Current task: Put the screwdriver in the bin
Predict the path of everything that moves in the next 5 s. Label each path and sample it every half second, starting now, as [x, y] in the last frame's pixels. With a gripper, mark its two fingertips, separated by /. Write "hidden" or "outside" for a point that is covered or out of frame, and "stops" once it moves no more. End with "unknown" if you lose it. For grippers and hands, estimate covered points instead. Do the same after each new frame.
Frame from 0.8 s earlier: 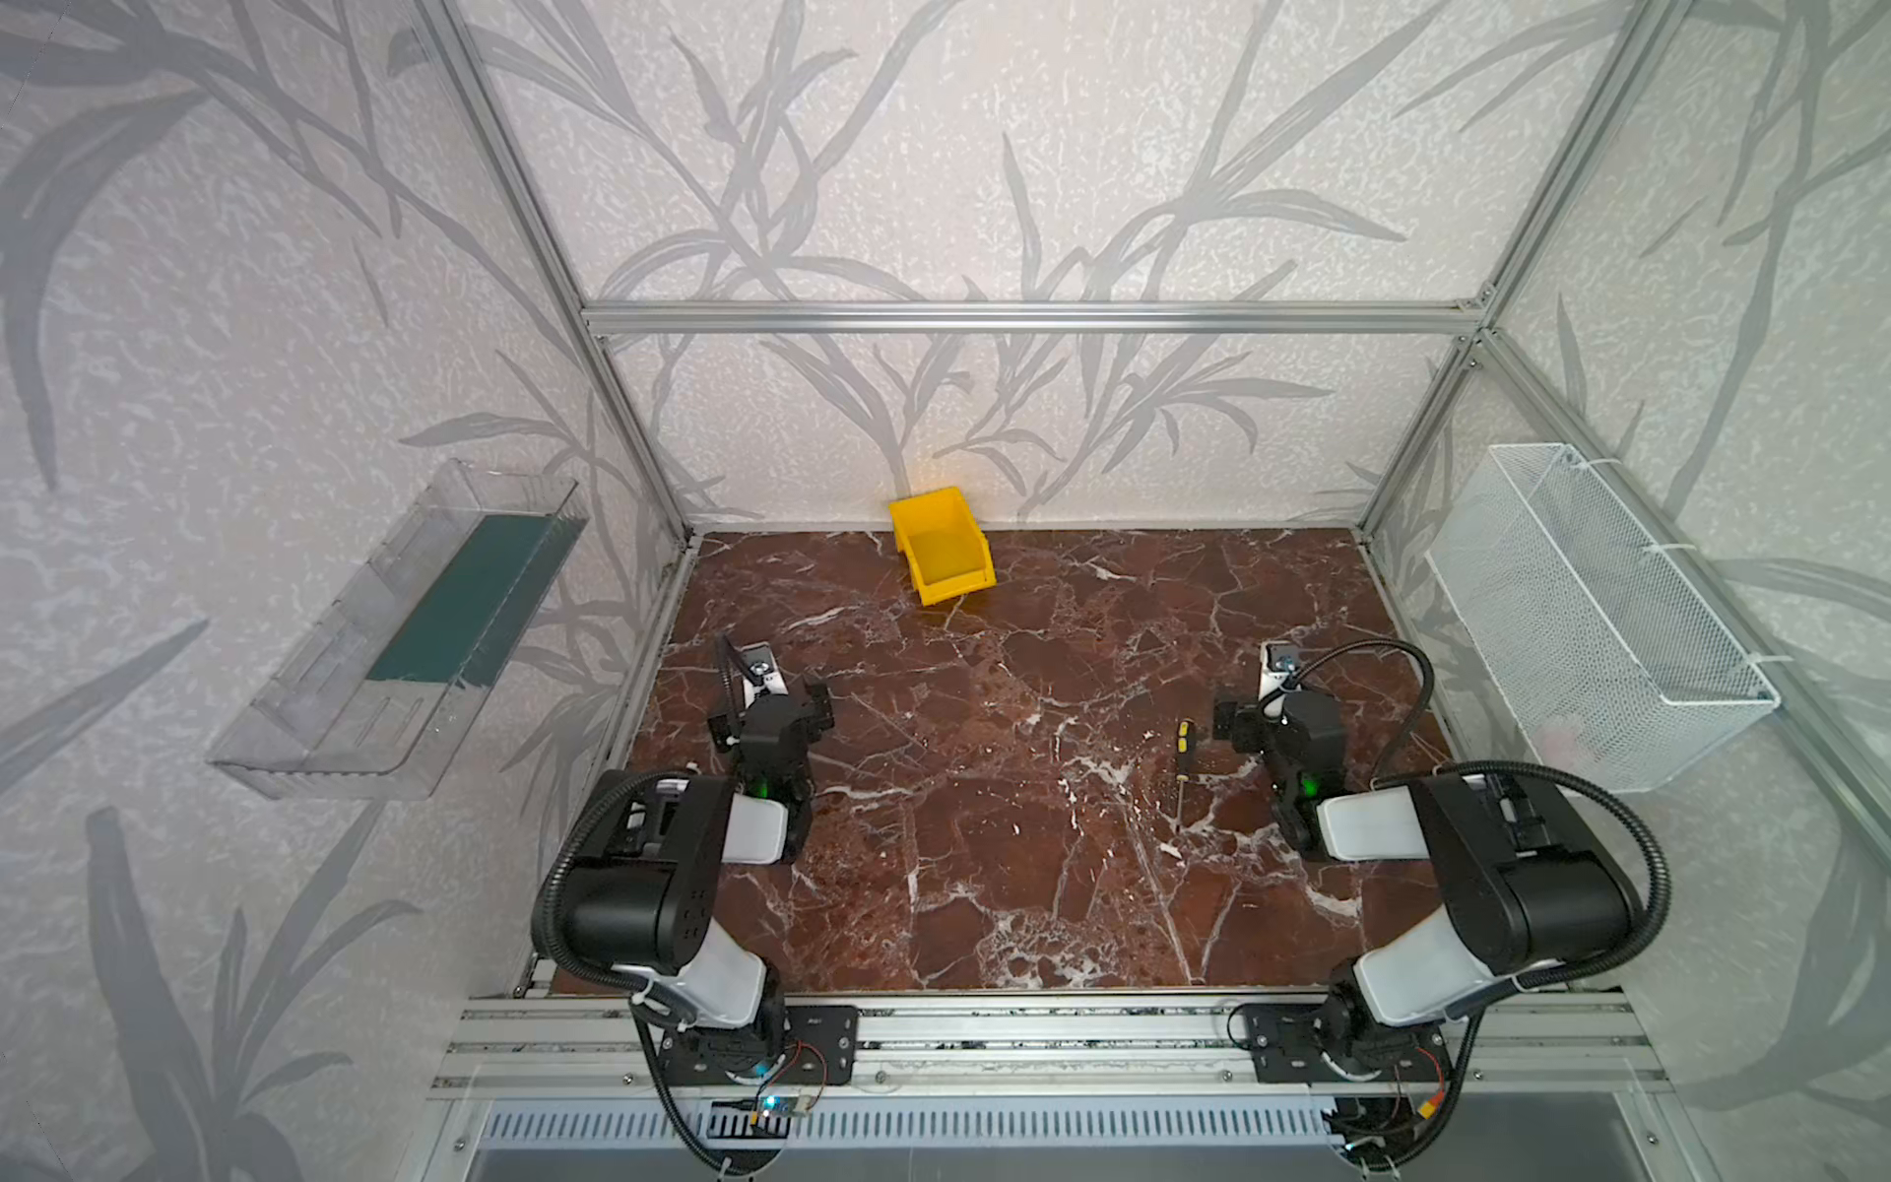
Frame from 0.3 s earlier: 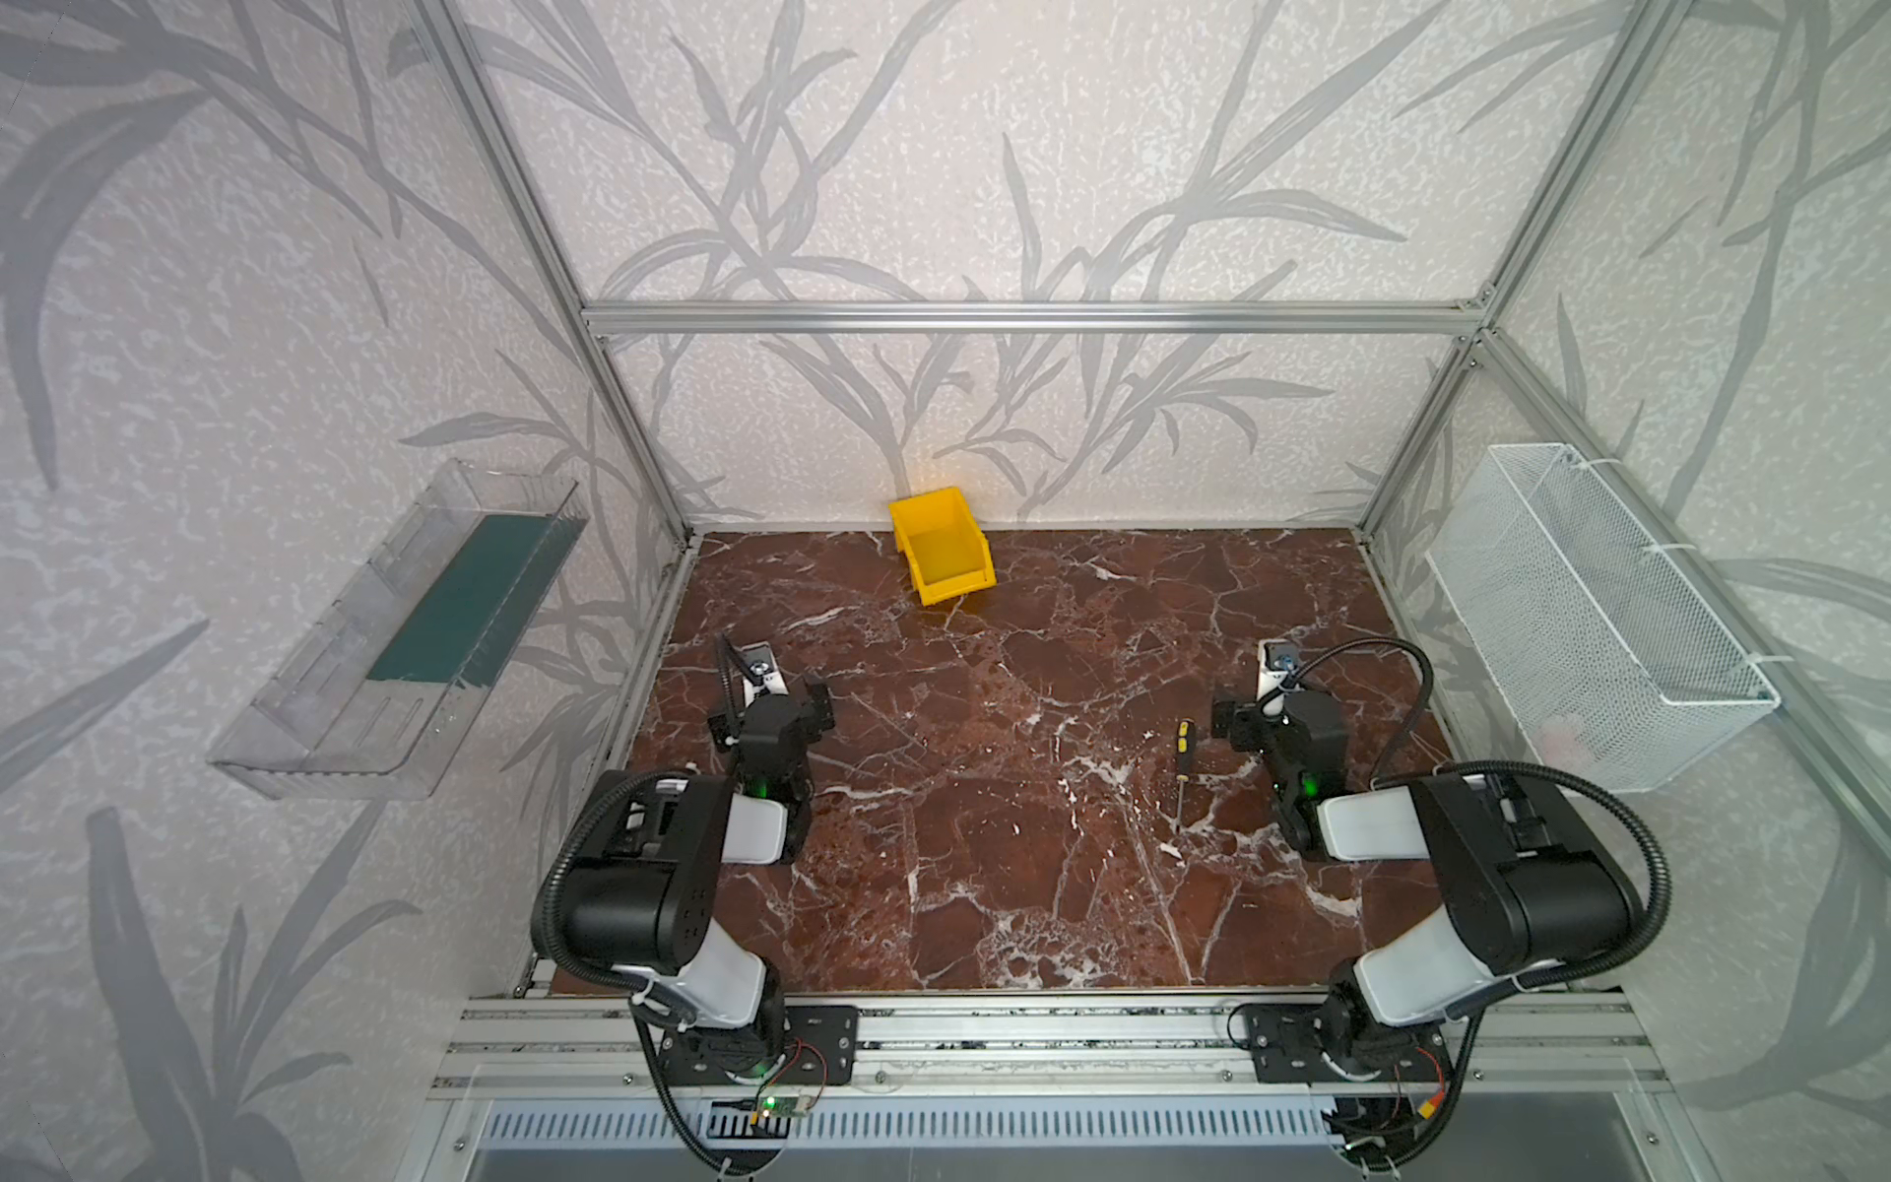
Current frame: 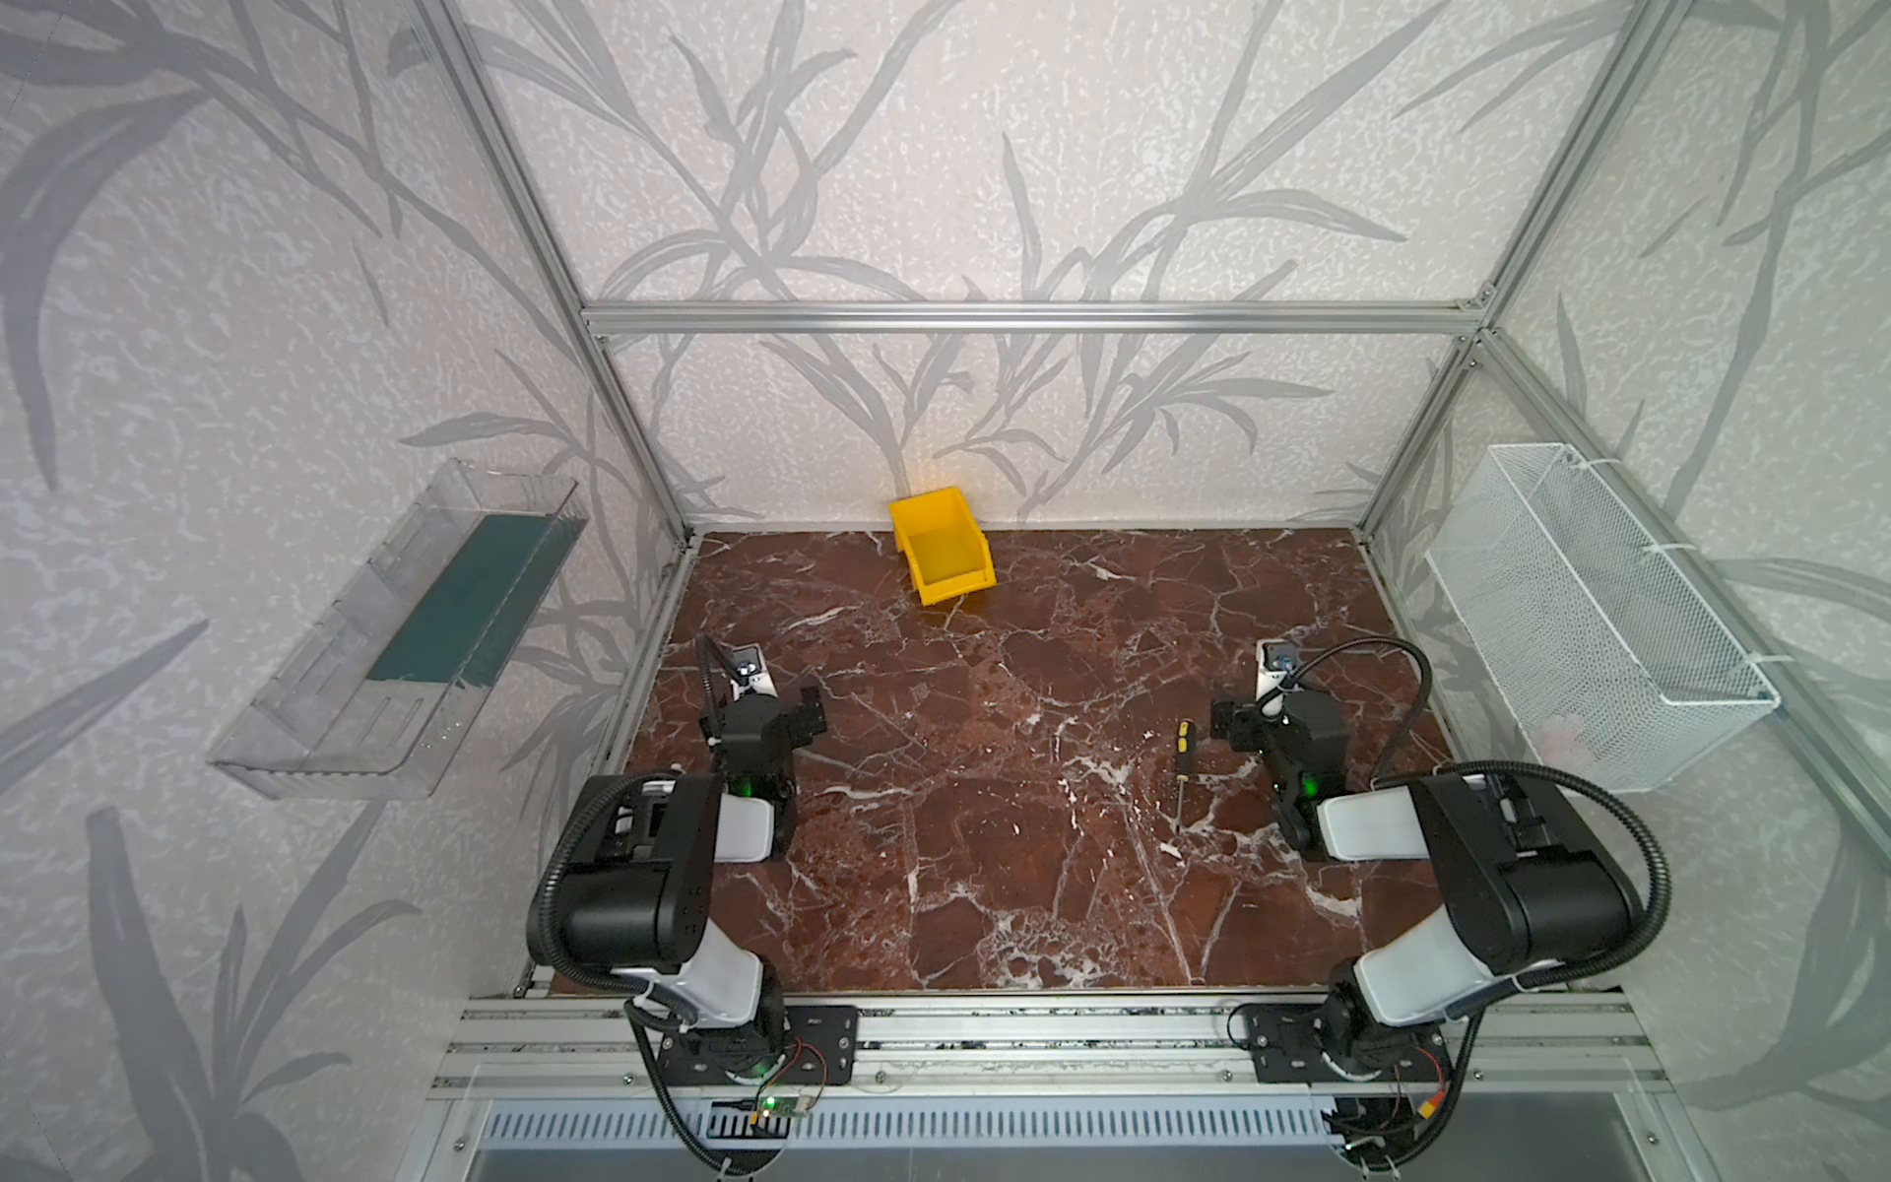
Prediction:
yellow plastic bin: [942, 547] [942, 547] [942, 547] [942, 547] [941, 547] [938, 553] [943, 573] [994, 651] [1023, 678] [1040, 694] [1040, 694]
black and yellow screwdriver: [1182, 762] [1182, 762] [1182, 762] [1182, 762] [1182, 762] [1182, 762] [1182, 762] [1182, 761] [1184, 755] [1136, 715] [1042, 651]
left gripper: [709, 721]/[816, 697] [691, 715]/[804, 691] [744, 656]/[844, 643] [842, 597]/[911, 590] [898, 575]/[937, 571] [901, 585]/[928, 582] [907, 609]/[930, 606] [949, 689]/[970, 686] [973, 715]/[1003, 712] [947, 713]/[1001, 709] [844, 694]/[935, 688]
right gripper: [1220, 715]/[1327, 715] [1211, 709]/[1321, 709] [1165, 675]/[1268, 678] [1155, 710]/[1247, 709] [1163, 749]/[1242, 748] [1164, 752]/[1234, 752] [1164, 751]/[1228, 751] [1162, 752]/[1221, 752] [1169, 740]/[1206, 740] [1124, 703]/[1147, 699] [1030, 648]/[1051, 636]

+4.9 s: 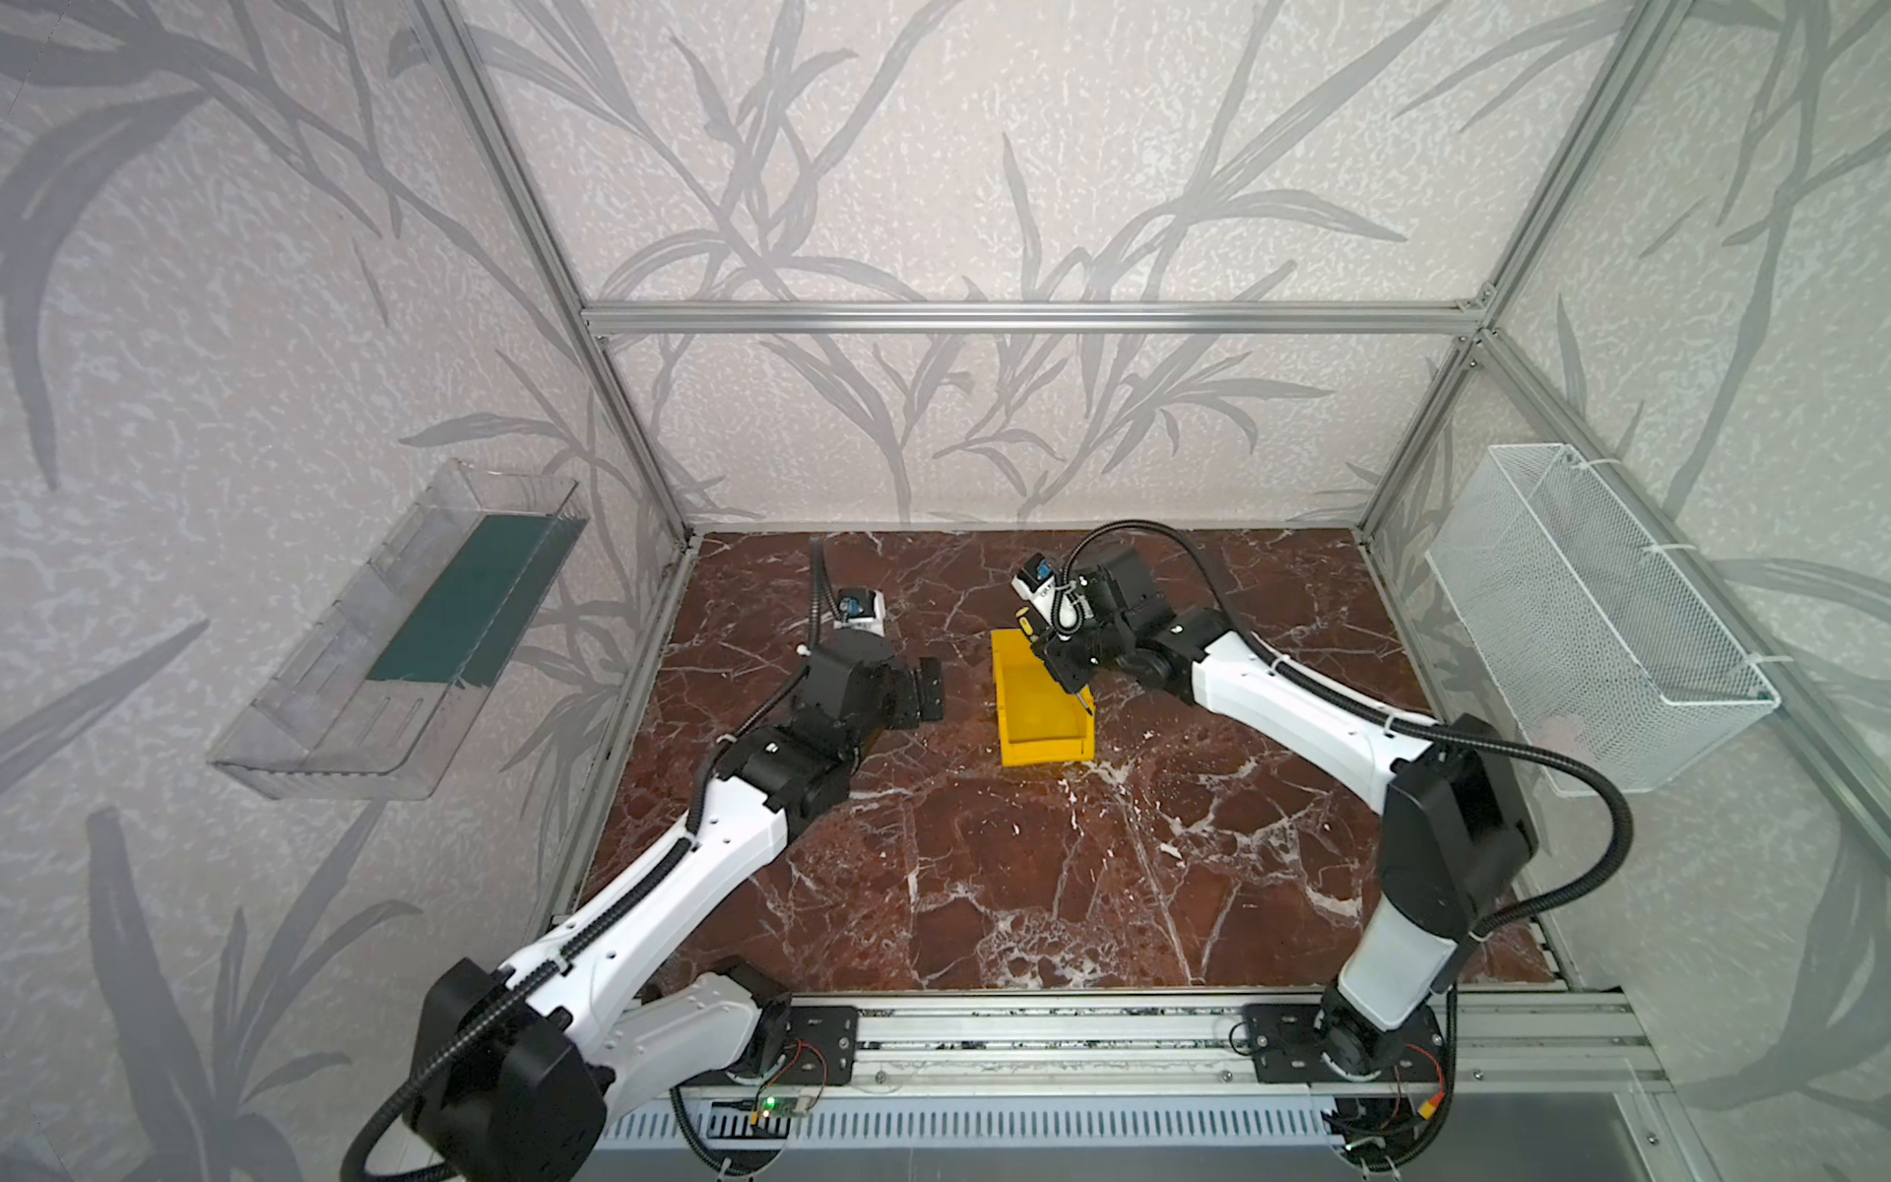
black and yellow screwdriver: [1043, 647] [1035, 678] [1031, 694] stops
left gripper: [845, 691]/[937, 686] [833, 707]/[927, 701] [816, 710]/[911, 704] [770, 689]/[875, 678] [731, 687]/[845, 672] [726, 711]/[837, 698] [717, 704]/[823, 685] [708, 726]/[815, 700] stops
right gripper: [1031, 644]/[1052, 632] [1022, 675]/[1042, 663] [1025, 678]/[1066, 658] [1114, 661]/[1196, 642] [1221, 679]/[1324, 680] [1249, 716]/[1356, 730] [1244, 719]/[1354, 734] [1243, 725]/[1359, 745] [1218, 741]/[1330, 741] [1183, 762]/[1285, 736] [1189, 746]/[1295, 725]

